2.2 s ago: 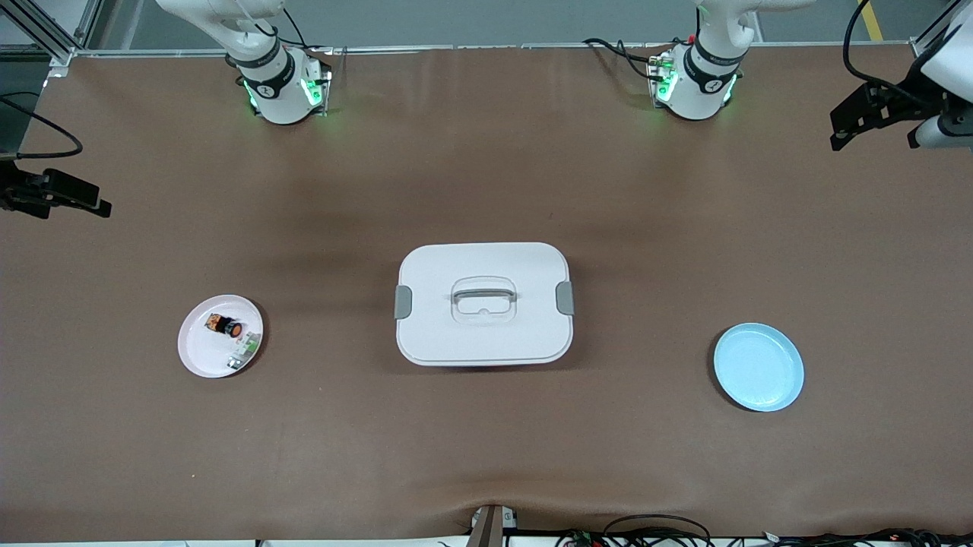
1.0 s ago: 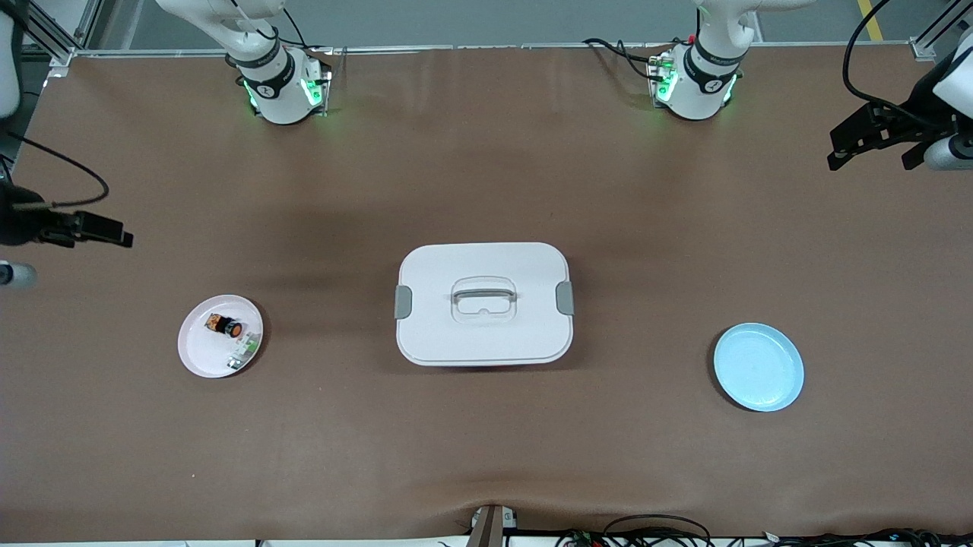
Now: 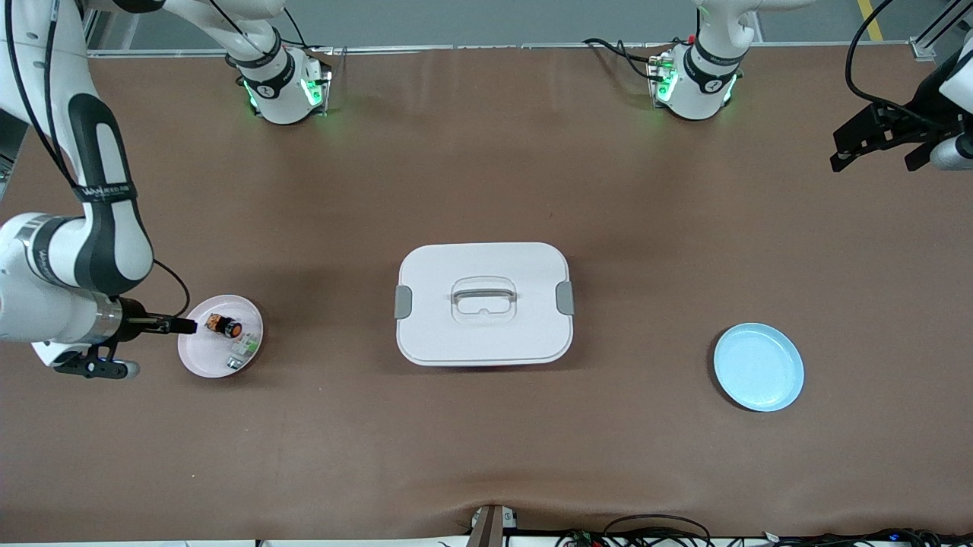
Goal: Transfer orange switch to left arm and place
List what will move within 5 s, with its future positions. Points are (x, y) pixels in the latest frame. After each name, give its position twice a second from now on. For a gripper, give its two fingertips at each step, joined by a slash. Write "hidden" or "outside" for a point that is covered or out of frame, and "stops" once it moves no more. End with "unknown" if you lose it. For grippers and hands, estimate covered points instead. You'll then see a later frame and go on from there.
orange and black switch: (223, 325) (223, 325) (223, 325) (223, 325) (223, 325) (223, 325) (223, 325) (224, 322) (218, 306) (242, 280) (305, 257)
robot's left gripper: (835, 166)/(904, 166) (836, 166)/(904, 166) (835, 167)/(903, 166) (828, 166)/(896, 167) (820, 177)/(886, 177) (817, 182)/(883, 182) (816, 187)/(882, 187) (816, 187)/(882, 187) (827, 188)/(896, 187) (812, 189)/(880, 187) (751, 182)/(809, 189)
robot's right gripper: (150, 323)/(192, 327) (170, 323)/(208, 333) (184, 324)/(221, 334) (192, 321)/(229, 332) (198, 316)/(234, 326) (198, 320)/(234, 330) (202, 320)/(237, 330) (210, 322)/(237, 329) (202, 305)/(231, 312) (218, 268)/(251, 280) (295, 246)/(321, 266)

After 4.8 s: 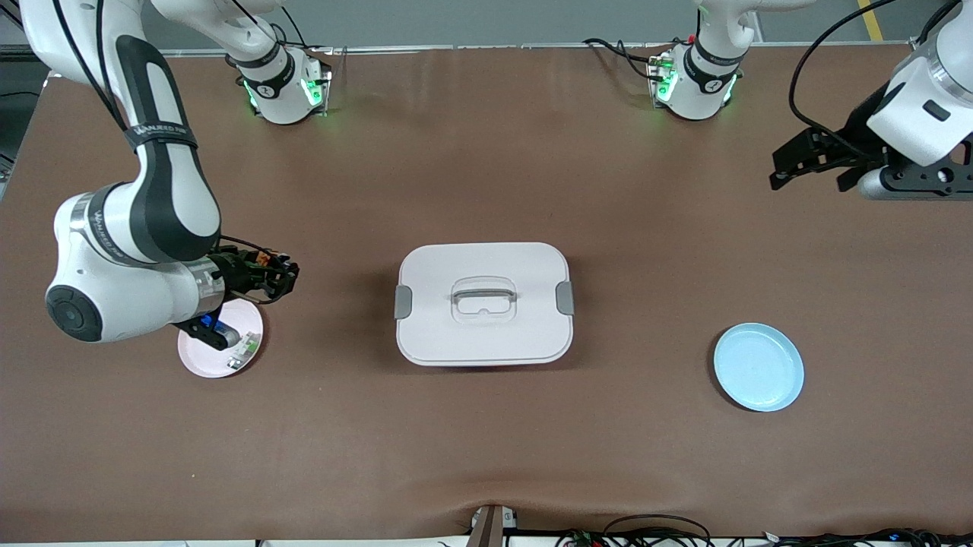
orange and black switch: (280, 267) (338, 247) (418, 241) (500, 230) (515, 223) (515, 223) (515, 223) (515, 223) (515, 223) (514, 224) (537, 237)
robot's left gripper: (774, 184)/(835, 186) (704, 196)/(758, 209) (629, 228)/(677, 246) (564, 215)/(612, 234) (542, 211)/(589, 230) (536, 211)/(578, 226) (521, 218)/(558, 228) (504, 226)/(538, 234) (502, 229)/(519, 232) (503, 228)/(518, 231) (516, 234)/(531, 236)
robot's right gripper: (265, 255)/(295, 270) (333, 232)/(357, 258) (416, 231)/(433, 264) (506, 218)/(516, 254) (516, 214)/(526, 250) stops

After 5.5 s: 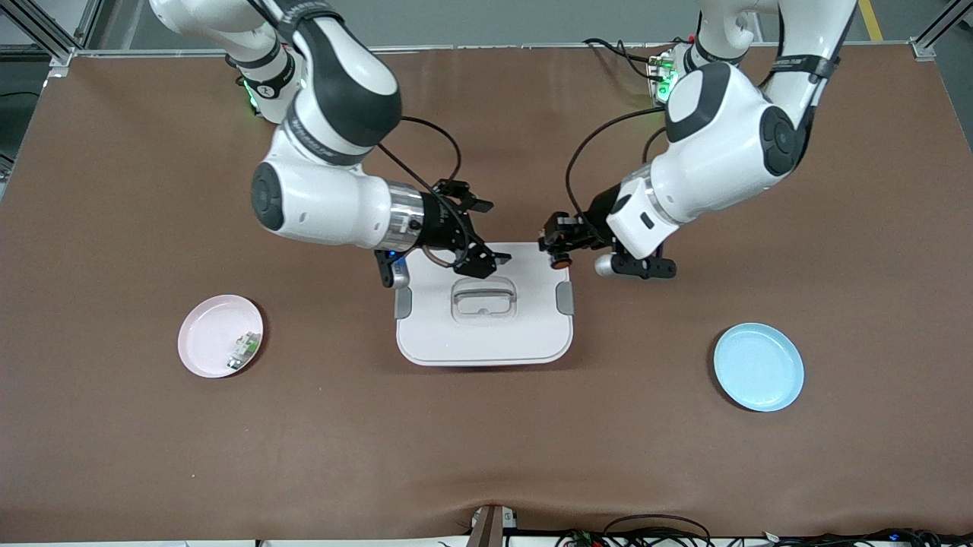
orange and black switch: (558, 251) (621, 264) (684, 277) (730, 285) (756, 286) (775, 295) (787, 306) (796, 318) (793, 338) (780, 351) (773, 361)
robot's left gripper: (543, 245)/(559, 247) (601, 262)/(616, 264) (661, 278)/(678, 282) (716, 277)/(734, 282) (745, 274)/(762, 283) (771, 285)/(786, 297) (786, 297)/(798, 311) (795, 309)/(804, 325) (794, 331)/(800, 348) (780, 345)/(785, 361) (773, 354)/(777, 371)
robot's right gripper: (489, 208)/(507, 255) (375, 209)/(409, 241) (314, 216)/(357, 230) (248, 229)/(294, 231) (162, 230)/(206, 232) (111, 214)/(160, 217) (46, 203)/(101, 209) (31, 202)/(88, 210) stops

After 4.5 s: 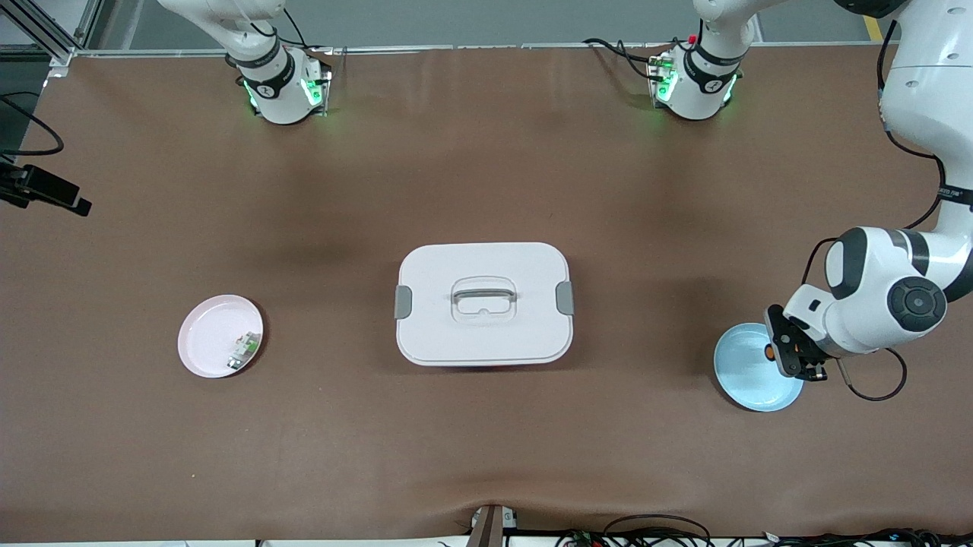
orange and black switch: (780, 351) (773, 361) (766, 363) stops
robot's left gripper: (781, 344)/(786, 361) (773, 354)/(777, 370) (766, 357)/(769, 373) (767, 349)/(776, 385) (786, 337)/(809, 380) (796, 313)/(839, 348) (796, 296)/(846, 321) (793, 274)/(850, 285) (779, 251)/(839, 249) (809, 241)/(872, 240) (821, 233)/(887, 231)

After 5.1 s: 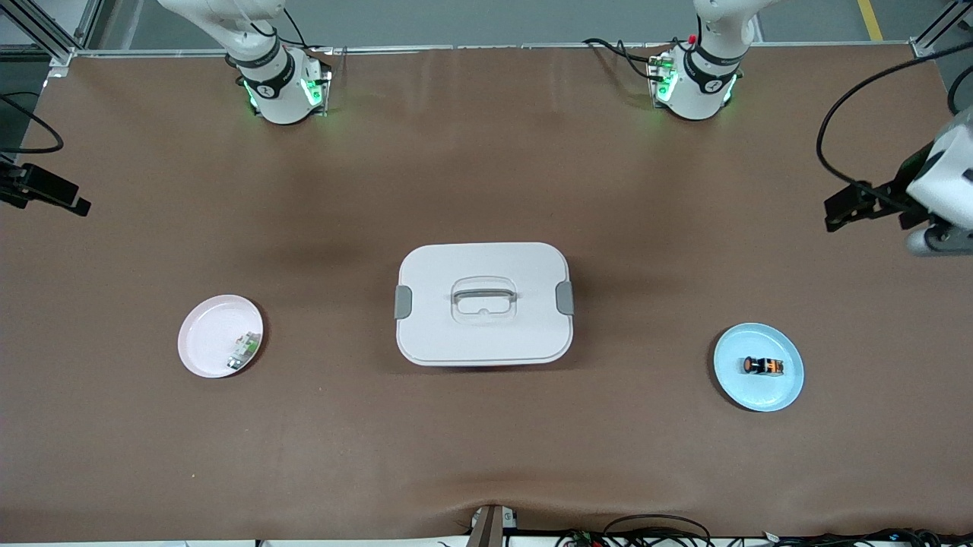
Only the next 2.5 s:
robot's left gripper: (832, 224)/(900, 221) (848, 198)/(921, 192) (839, 174)/(907, 167) (827, 156)/(895, 150) (829, 155)/(896, 149) (832, 164)/(899, 159)

